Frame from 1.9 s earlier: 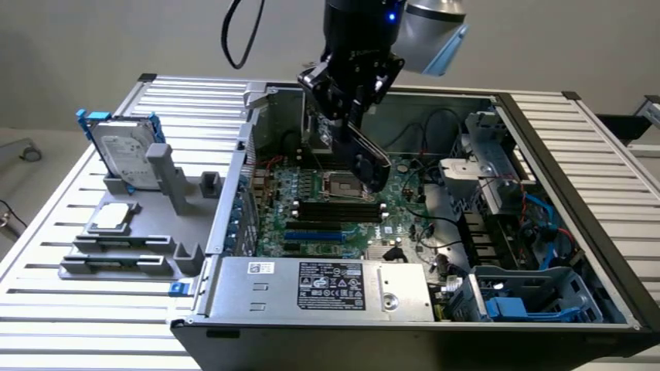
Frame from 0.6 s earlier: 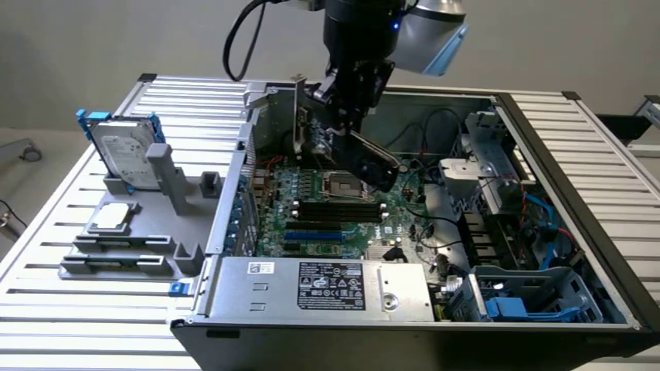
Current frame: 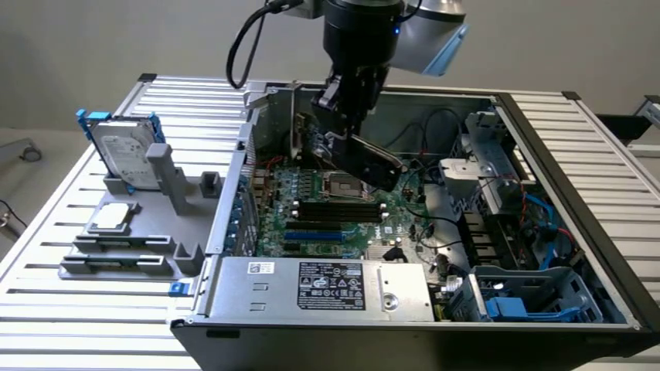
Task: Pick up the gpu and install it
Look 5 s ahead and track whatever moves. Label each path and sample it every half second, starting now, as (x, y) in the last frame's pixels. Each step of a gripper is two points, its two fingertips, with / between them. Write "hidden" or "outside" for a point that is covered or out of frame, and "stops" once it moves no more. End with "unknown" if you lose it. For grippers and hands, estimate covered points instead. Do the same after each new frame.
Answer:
black graphics card: (343, 150) (342, 150) (341, 152) (339, 154) (339, 156) (338, 159) (338, 162) (337, 165) (337, 168) (336, 171) (334, 177)
gripper: (347, 142)/(341, 149) (346, 142)/(341, 149) (342, 140)/(337, 148) (342, 143)/(338, 151) (341, 145)/(338, 153) (340, 148)/(338, 156) (339, 150)/(338, 158) (339, 153)/(338, 161) (338, 156)/(338, 165) (337, 163)/(338, 171) (337, 170)/(338, 179)

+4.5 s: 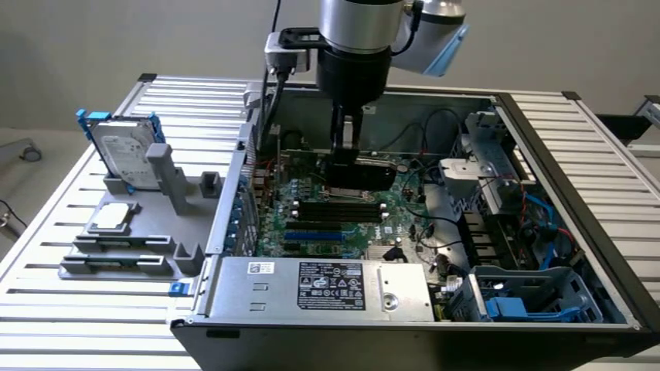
black graphics card: (336, 171) (334, 177) (331, 184) (329, 190) (325, 197) (321, 202) (316, 209) (313, 212) stops
gripper: (337, 163)/(338, 171) (337, 170)/(338, 179) (336, 177)/(337, 186) (330, 183)/(331, 192) (326, 189)/(326, 198) (322, 194)/(322, 204) (317, 199)/(317, 209) stops

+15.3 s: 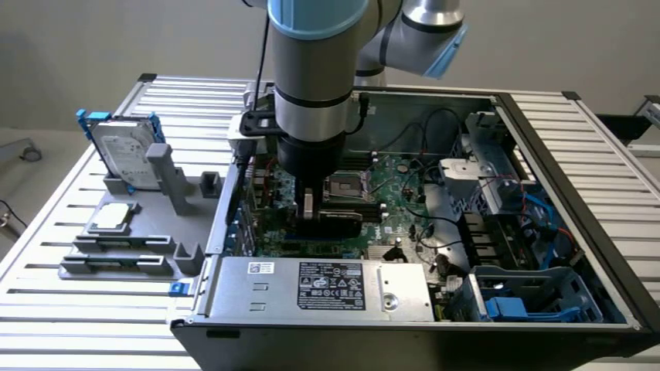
gripper: (307, 215)/(307, 225) (307, 215)/(307, 225) (307, 209)/(307, 230) (307, 205)/(307, 229) (307, 201)/(307, 225) (307, 199)/(307, 220) (307, 202)/(307, 210) stops

